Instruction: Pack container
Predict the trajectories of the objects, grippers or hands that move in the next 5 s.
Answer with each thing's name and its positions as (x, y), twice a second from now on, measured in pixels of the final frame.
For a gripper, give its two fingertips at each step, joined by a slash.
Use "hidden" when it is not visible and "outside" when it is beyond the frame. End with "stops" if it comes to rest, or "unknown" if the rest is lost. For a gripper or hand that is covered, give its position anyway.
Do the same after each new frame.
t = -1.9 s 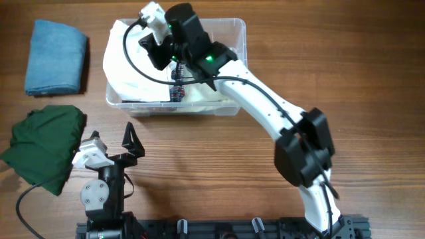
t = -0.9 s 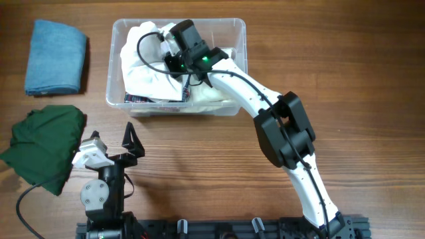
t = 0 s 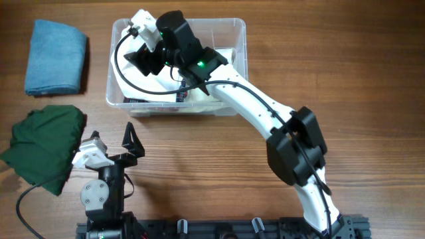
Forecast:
robot's left gripper: (98, 131)/(129, 123) (98, 131)/(129, 123) (98, 131)/(129, 123) (98, 131)/(129, 123) (98, 131)/(129, 123) (98, 131)/(129, 123) (98, 131)/(129, 123) (98, 131)/(129, 123) (102, 129)/(133, 123) (70, 144)/(112, 130) (39, 129)/(83, 125)
robot's right gripper: (126, 56)/(143, 36) (121, 50)/(144, 24) (112, 57)/(132, 31) (119, 55)/(139, 31) (131, 63)/(151, 43) (133, 67)/(152, 48) (144, 8)/outside outside outside/(386, 7) stops

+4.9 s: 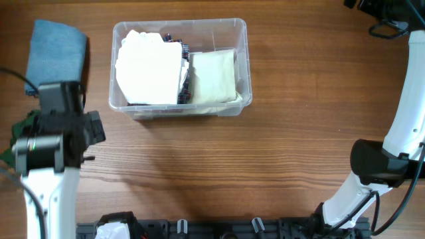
dark green cloth: (45, 146) (45, 146) (45, 146) (45, 146) (44, 146) (41, 144) (39, 140) (49, 136) (72, 128) (88, 118) (102, 89)
robot's left gripper: (42, 136)/(87, 127) (39, 119)/(80, 129) (44, 142)/(81, 152) (44, 141)/(77, 153) (51, 141)/(81, 154) (33, 142)/(63, 149) (50, 141)/(54, 142) (65, 134)/(65, 134) (65, 120)/(66, 119) (81, 112)/(82, 112) (94, 90)/(95, 90)

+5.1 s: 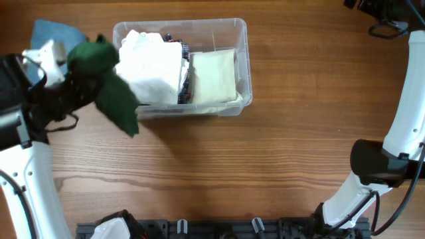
dark green cloth: (105, 83) (182, 45) (216, 52) (218, 69) (218, 69) (218, 68) (218, 68) (217, 67) (213, 71) stops
robot's left gripper: (103, 76)/(104, 76) (194, 32)/(194, 33) (216, 48)/(216, 48) (222, 55)/(222, 55) (224, 56)/(224, 56) (214, 60)/(214, 60) (208, 63)/(213, 64) (197, 44)/(210, 47) (203, 45)/(213, 49) (224, 72)/(224, 72) (224, 61)/(229, 63)

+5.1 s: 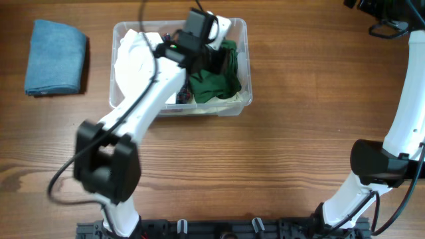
folded blue denim cloth: (56, 58) (56, 58) (56, 58) (52, 58) (49, 58) (48, 58) (46, 59) (88, 36) (140, 30) (188, 31) (217, 35)
robot's left gripper: (215, 50)/(229, 56) (77, 22)/(117, 19) (58, 58)/(93, 56) (61, 69)/(90, 71) (52, 69)/(79, 71) (48, 76)/(50, 76) (56, 75)/(59, 75) (85, 49)/(88, 48) (133, 38)/(135, 37) (194, 40)/(195, 40) (218, 46)/(219, 45)

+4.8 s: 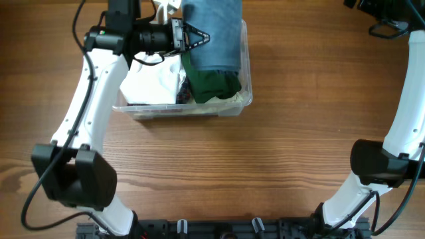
folded blue denim cloth: (212, 31) (224, 41) (226, 46) (214, 52) (206, 60) stops
robot's left gripper: (207, 38)/(208, 38) (221, 51)/(223, 50) (216, 61)/(217, 60) (199, 67)/(201, 66) (180, 67)/(195, 58) (185, 41)/(197, 41) (204, 50)/(206, 51) (200, 51)/(209, 52) (214, 62)/(226, 65) (213, 62)/(229, 65) (151, 73)/(192, 83)

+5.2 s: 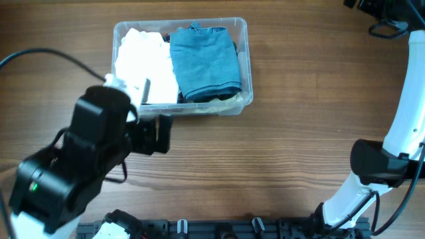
robot's left gripper: (128, 108)/(171, 117) (96, 114)/(137, 111) (110, 117)/(146, 121) (111, 121)/(147, 126) (121, 126)/(152, 128) stops
robot's right gripper: outside/(386, 8) outside/(386, 8) outside/(386, 8) outside/(386, 8) outside/(386, 8) outside/(386, 8) outside/(386, 8) (317, 28)/(360, 38) (300, 80)/(343, 67) (295, 119)/(332, 110) (290, 127)/(325, 118)

